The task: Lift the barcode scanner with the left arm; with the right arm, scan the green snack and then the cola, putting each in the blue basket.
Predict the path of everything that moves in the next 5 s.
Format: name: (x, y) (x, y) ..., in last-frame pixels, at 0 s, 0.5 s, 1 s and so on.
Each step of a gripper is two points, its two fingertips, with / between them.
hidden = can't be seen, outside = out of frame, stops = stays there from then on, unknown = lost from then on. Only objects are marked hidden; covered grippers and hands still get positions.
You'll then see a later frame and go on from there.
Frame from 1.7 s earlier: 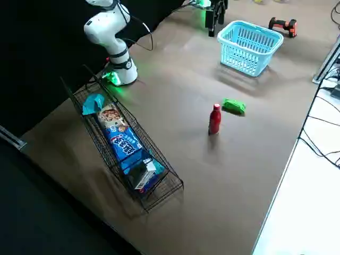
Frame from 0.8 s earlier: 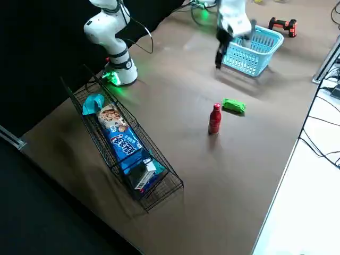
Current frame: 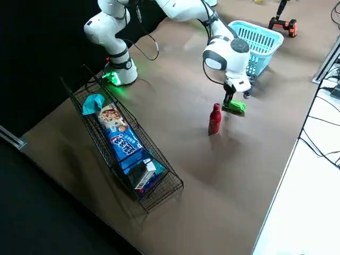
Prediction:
green snack pack: (234, 106) (234, 106) (234, 106) (235, 104) (246, 80) (258, 55) (262, 39) (260, 29) (259, 18) (257, 12) (258, 23)
black and orange barcode scanner: (283, 27) (283, 27) (283, 27) (283, 26) (287, 18) (291, 11) hidden hidden hidden hidden hidden
left gripper: (225, 109)/(229, 101) (226, 108)/(229, 101) (226, 106)/(229, 101) (228, 104)/(230, 100) (241, 80)/(243, 77) (253, 57)/(256, 53) (257, 42)/(259, 38) (255, 30)/(258, 27) (253, 18)/(257, 16) (252, 11)/(256, 9) (252, 22)/(256, 19)
right gripper: (276, 20)/(279, 14) (278, 23)/(281, 17) (280, 25)/(282, 20) (281, 27)/(283, 22) (285, 20)/(287, 15) (288, 13)/(290, 7) outside outside outside outside outside

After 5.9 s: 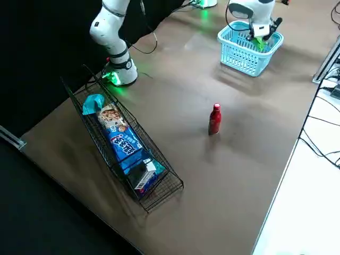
red cola bottle: (215, 120) (215, 120) (215, 120) (215, 120) (215, 120) (215, 120) (215, 120) (215, 120) (217, 107) (224, 75) (230, 43)
black and orange barcode scanner: (285, 1) (289, 9) (291, 14) (290, 15) (289, 17) (285, 9) (280, 3) (274, 3) (270, 2) hidden hidden
left gripper: (253, 41)/(257, 38) (255, 45)/(260, 42) (250, 54)/(257, 49) (236, 70)/(245, 62) (223, 85)/(232, 74) (215, 102)/(224, 92) (213, 110)/(220, 102) (215, 109)/(220, 104) (219, 96)/(222, 92) (227, 63)/(230, 59) (235, 31)/(237, 27)
right gripper: outside outside (288, 16)/(291, 11) (287, 18)/(290, 12) (287, 19)/(289, 13) (282, 10)/(286, 5) outside outside outside outside outside

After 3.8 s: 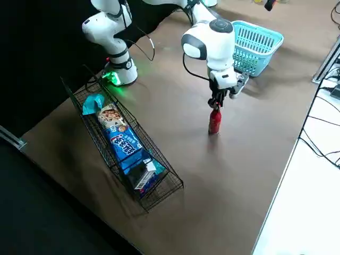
red cola bottle: (215, 120) (221, 88) (227, 56) (233, 35) (239, 23) (244, 10) (246, 6) (246, 11) (245, 26) (243, 38) (241, 40)
black and orange barcode scanner: (270, 2) hidden hidden hidden hidden (256, 1) (256, 2) (262, 3) (277, 5) (287, 9) (286, 17)
left gripper: (216, 109)/(219, 105) (224, 76)/(227, 72) (232, 44)/(234, 40) outside outside outside outside outside outside (247, 28)/(249, 24) (245, 32)/(247, 26)
right gripper: outside outside outside outside outside outside outside outside outside (284, 12)/(287, 6) (284, 19)/(287, 13)

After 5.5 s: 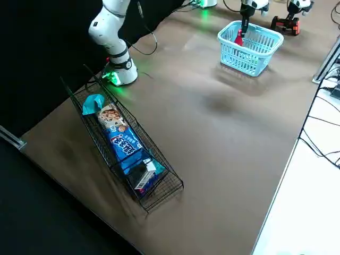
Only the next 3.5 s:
left gripper: (243, 37)/(245, 28) (245, 34)/(248, 25) (242, 40)/(246, 30) (238, 47)/(244, 37) (233, 55)/(242, 44) (225, 52)/(234, 40) (216, 47)/(225, 34) (207, 43)/(217, 29)
right gripper: (284, 28)/(287, 21) (291, 17)/(294, 10) outside outside outside outside outside outside

